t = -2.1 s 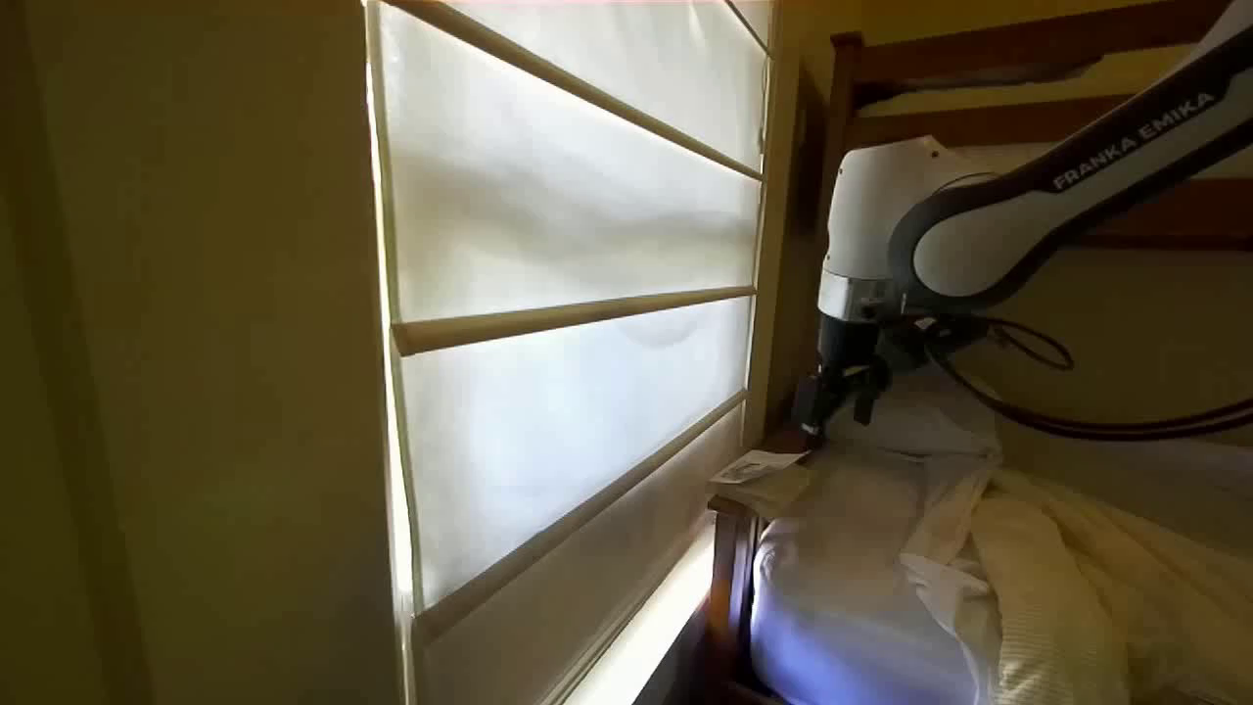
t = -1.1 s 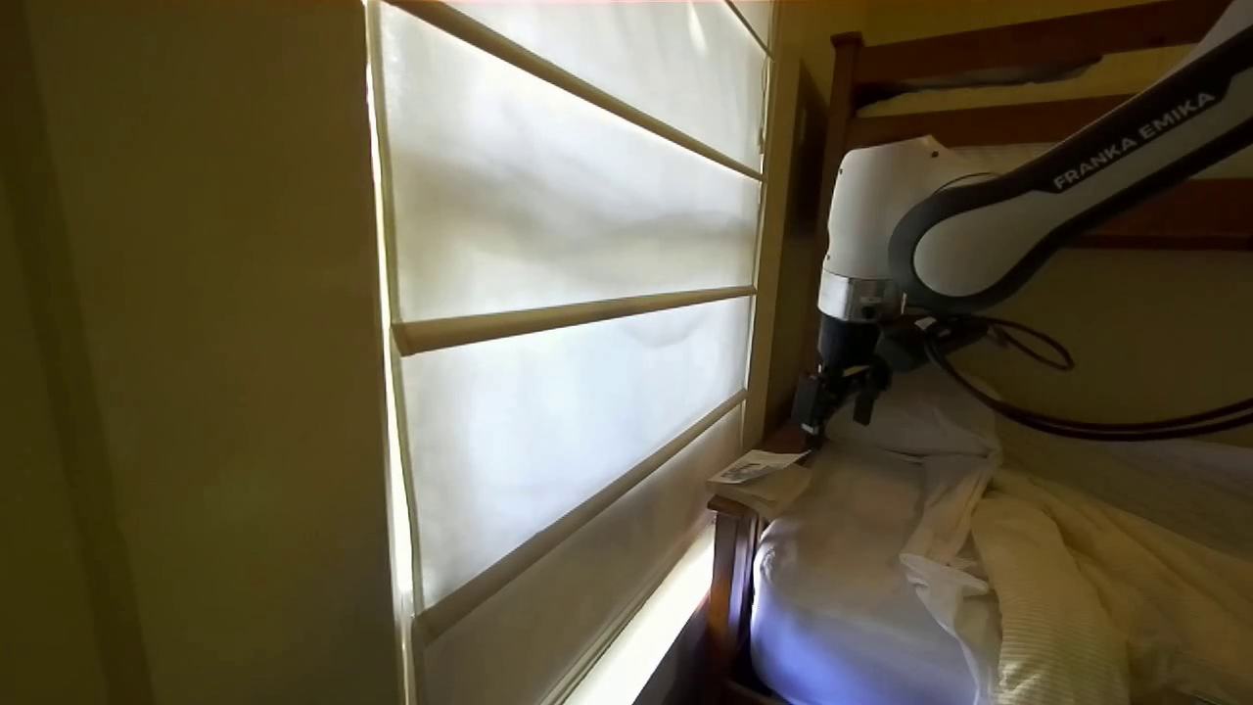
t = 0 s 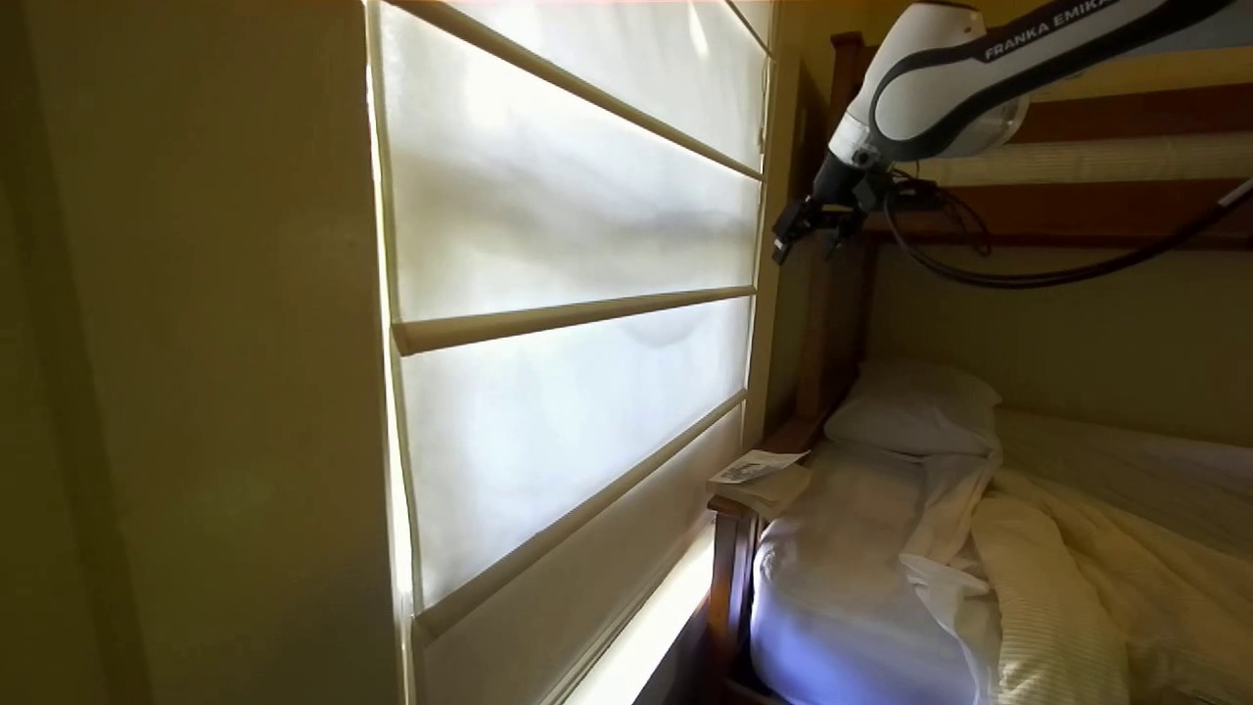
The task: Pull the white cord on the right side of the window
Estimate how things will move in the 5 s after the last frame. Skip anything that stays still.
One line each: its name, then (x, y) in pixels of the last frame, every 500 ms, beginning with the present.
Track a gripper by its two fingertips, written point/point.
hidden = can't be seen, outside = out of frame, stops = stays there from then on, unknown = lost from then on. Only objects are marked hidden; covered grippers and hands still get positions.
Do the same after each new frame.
gripper: (820, 259)/(778, 262) (798, 246)/(756, 244) (769, 190)/(727, 180) (770, 152)/(730, 148) (770, 154)/(730, 150) (807, 104)/(767, 102) (815, 107)/(774, 108) (808, 115)/(769, 118) (790, 117)/(751, 121) (788, 121)/(749, 125) (790, 117)/(761, 117)

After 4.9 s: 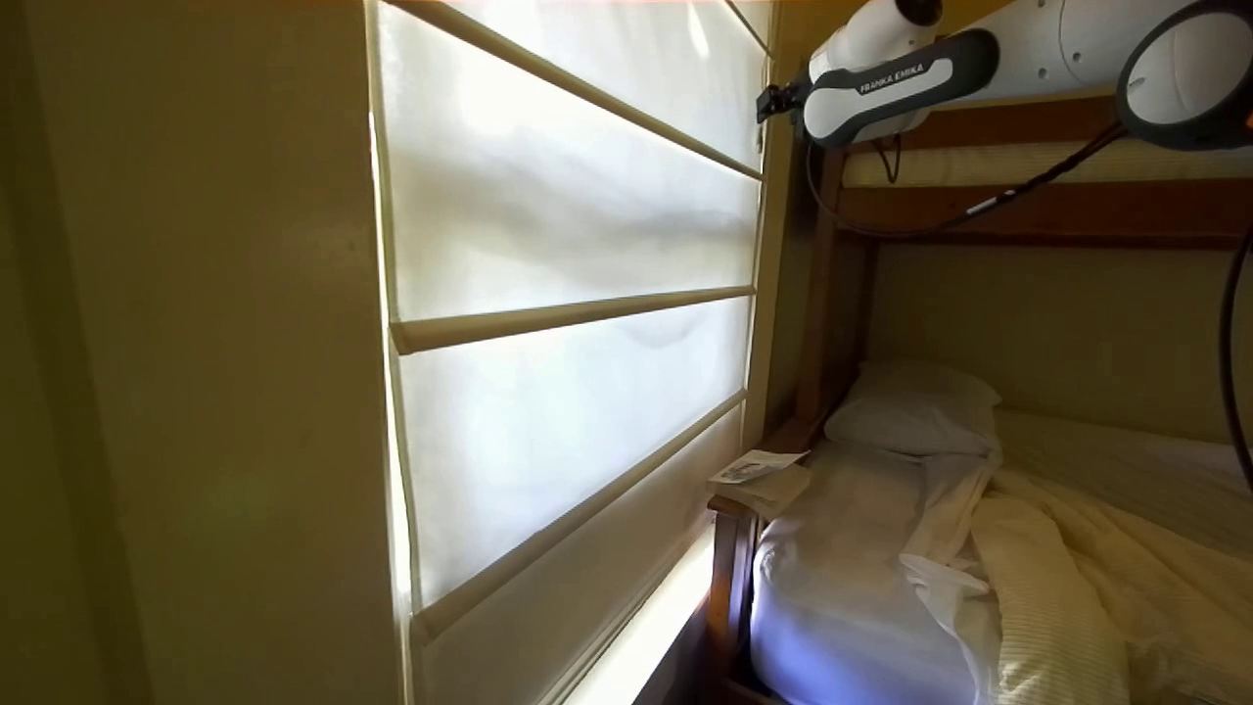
white pull cord: (765, 82) (767, 82) (766, 82) (764, 82) (761, 82) (763, 82) (767, 82) (779, 87) (795, 94) (822, 111) (836, 139)
gripper: (791, 117)/(759, 117) (777, 117)/(767, 117) (770, 118)/(764, 118) (772, 117)/(744, 112) (781, 117)/(742, 105) (781, 116)/(753, 106) (766, 114)/(759, 112) (768, 114)/(768, 114) (789, 143)/(788, 143) (832, 172)/(831, 172) (851, 248)/(851, 248)

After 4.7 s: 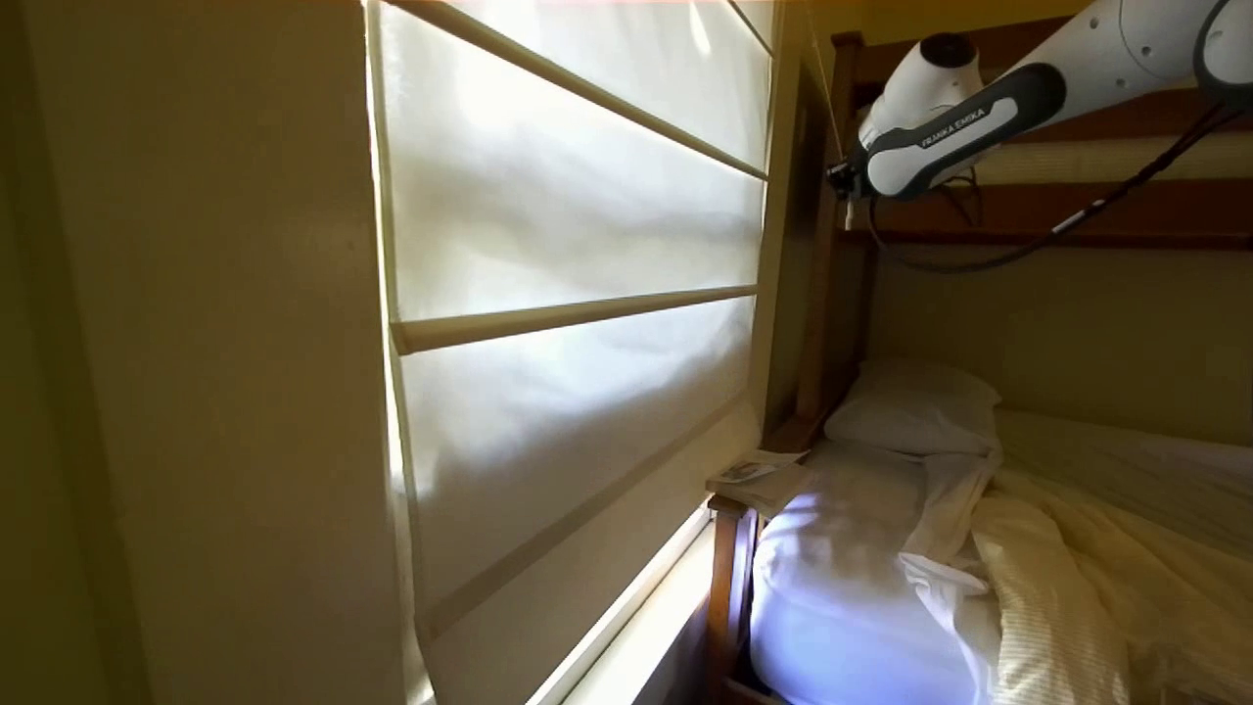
white pull cord: (832, 118) (839, 150) (841, 171) (843, 188) (841, 201) (836, 213) (831, 224) (850, 249) (853, 268) (839, 279) (822, 289)
cream fabric roman blind: (570, 307) (571, 286) (572, 274) (573, 264) (573, 253) (572, 242) (572, 231) (575, 209) (576, 196) (576, 185) (577, 176)
gripper: (842, 196)/(841, 196) (857, 270)/(857, 270) (860, 276)/(859, 276) (854, 325)/(853, 325) (891, 370)/(891, 370) (889, 368)/(889, 368) (858, 404)/(858, 404) (891, 447)/(890, 448) (906, 476)/(906, 476) (894, 481)/(893, 482) (874, 521)/(874, 522)

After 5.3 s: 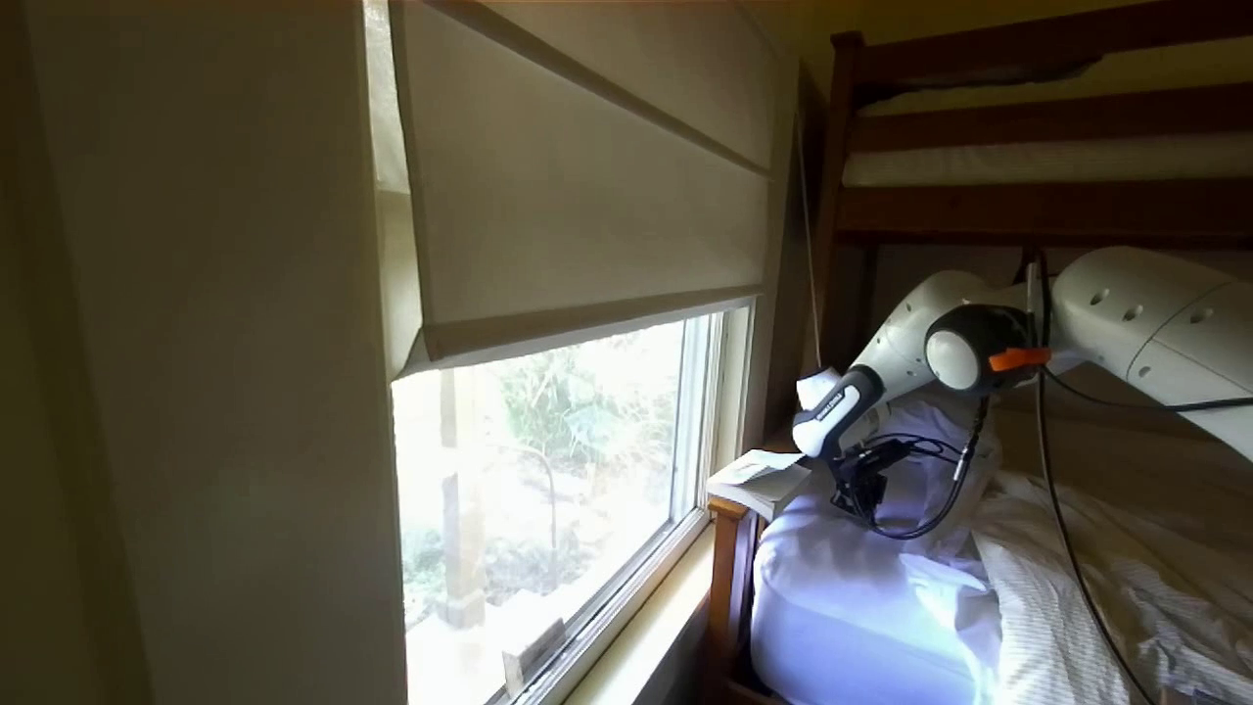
white pull cord: (812, 294) (797, 283) (781, 272) stops
gripper: (874, 524)/(874, 524) (884, 527)/(875, 534) (899, 509)/(876, 529) (890, 470)/(865, 494) (907, 444)/(877, 463) (907, 401)/(876, 420) (908, 391)/(876, 410) (862, 358)/(830, 375) (814, 284)/(778, 292) (825, 253)/(788, 259) (802, 245)/(765, 250)

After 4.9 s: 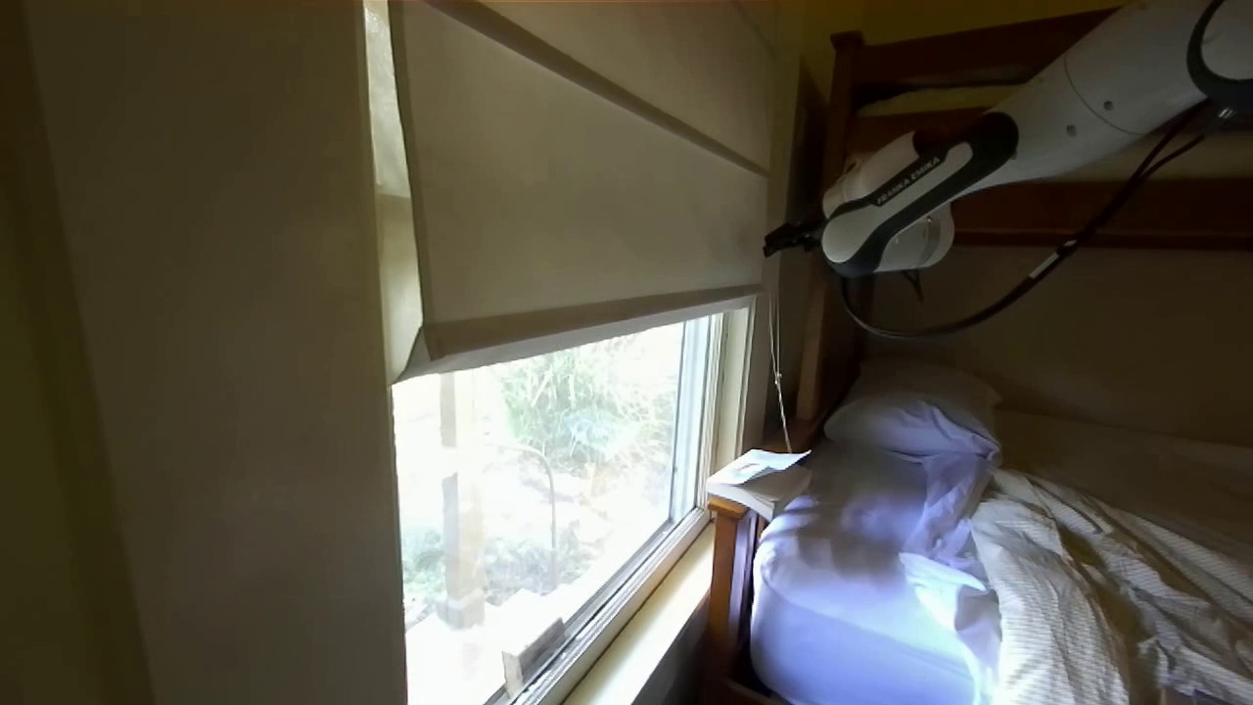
white pull cord: (775, 266) (776, 266) (777, 266) (779, 266) (787, 262) (793, 259) (794, 259) (796, 259) (812, 265) (826, 270) (819, 272)
gripper: (803, 247)/(766, 252) (802, 230)/(765, 234) (786, 234)/(759, 237) (780, 233)/(772, 234) (777, 228)/(776, 228) (799, 240)/(798, 240) (791, 241)/(790, 241) (797, 248)/(797, 247) (825, 273)/(824, 273) (824, 284)/(823, 283) (810, 293)/(809, 293)

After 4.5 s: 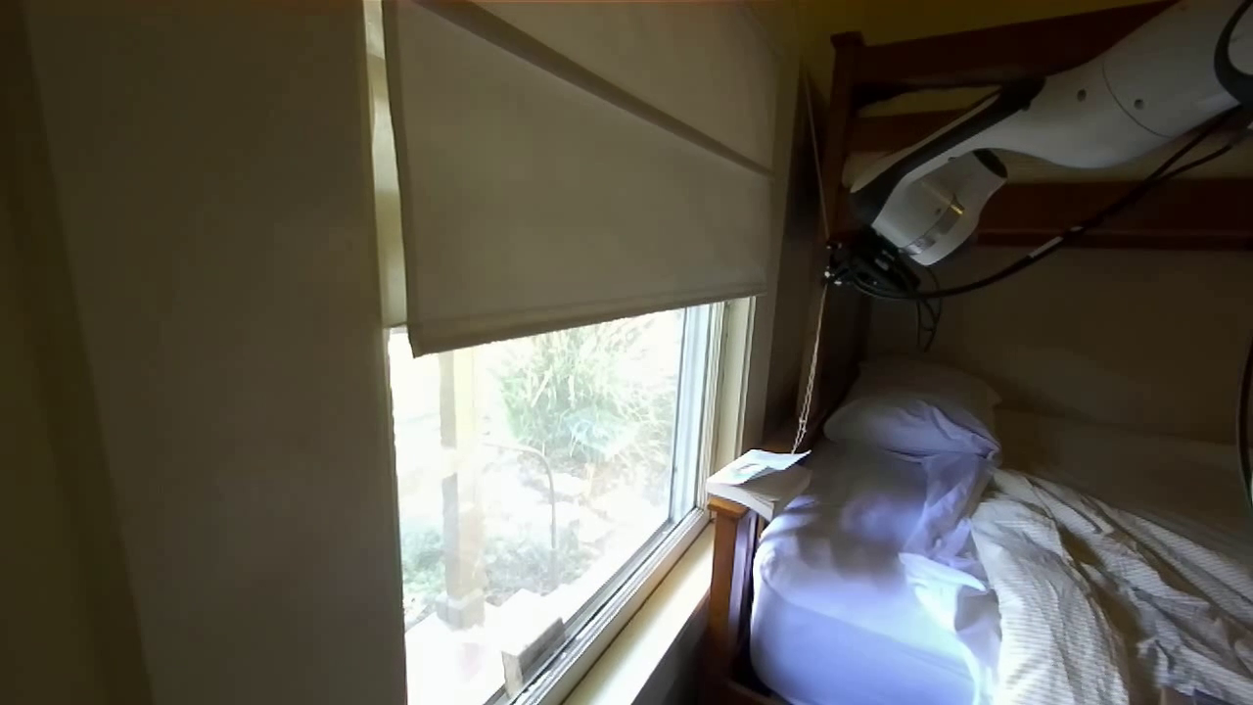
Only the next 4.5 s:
white pull cord: (826, 270) (820, 272) (813, 274) (814, 274) (814, 274) (799, 272) (786, 270) (795, 270) (790, 275) (785, 278)
gripper: (824, 285)/(824, 285) (811, 292)/(811, 292) (799, 313)/(799, 312) (816, 317)/(816, 317) (819, 317)/(818, 317) (784, 324)/(783, 324) (783, 328)/(783, 328) (793, 327)/(792, 326) (788, 325)/(787, 325) (799, 350)/(783, 348)

